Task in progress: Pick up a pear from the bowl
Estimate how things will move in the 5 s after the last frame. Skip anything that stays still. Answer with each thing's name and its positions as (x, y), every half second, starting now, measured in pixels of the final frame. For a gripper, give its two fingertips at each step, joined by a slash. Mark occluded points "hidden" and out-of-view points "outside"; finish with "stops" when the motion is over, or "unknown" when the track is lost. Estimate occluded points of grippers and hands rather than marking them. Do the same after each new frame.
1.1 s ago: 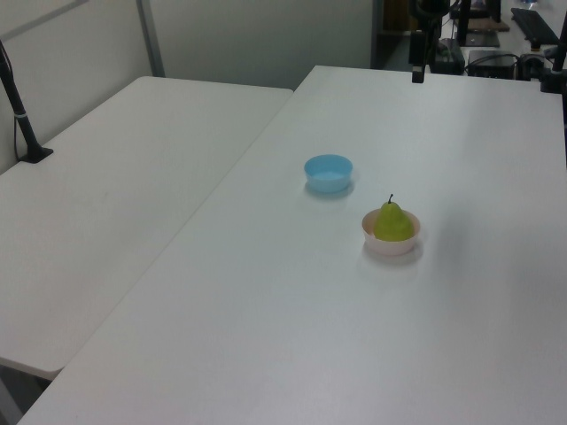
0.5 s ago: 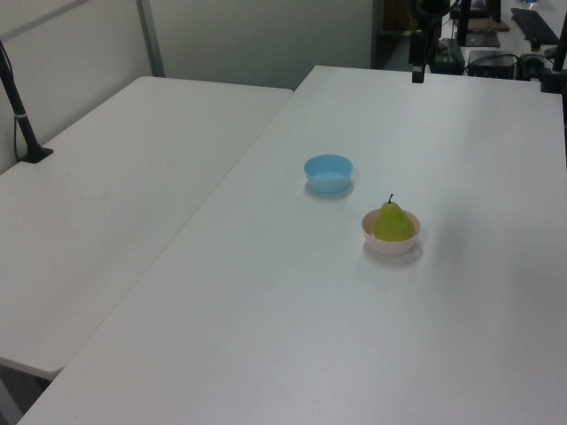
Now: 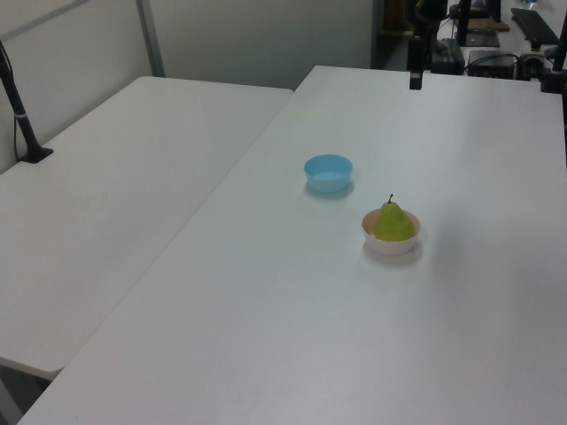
green pear: (393, 223) (393, 223) (393, 223) (393, 223) (393, 223) (393, 223) (391, 218) (395, 178) (401, 148) (410, 130) (411, 154)
gripper: (425, 71)/(416, 89) (418, 95)/(414, 115) (412, 138)/(408, 160) (406, 180)/(404, 203) (401, 205)/(399, 228) (396, 217)/(395, 236) (394, 217)/(393, 234) (399, 173)/(397, 190) (406, 142)/(402, 157) (415, 123)/(411, 135) (417, 149)/(413, 163)

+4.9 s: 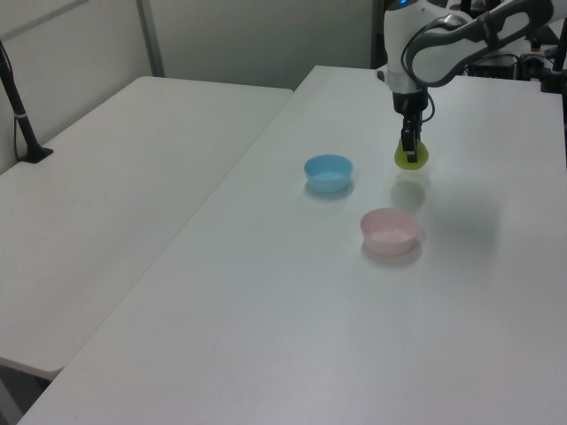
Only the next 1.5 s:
gripper: (416, 147)/(413, 160) (418, 151)/(414, 168) (416, 118)/(409, 138) (421, 90)/(411, 111)

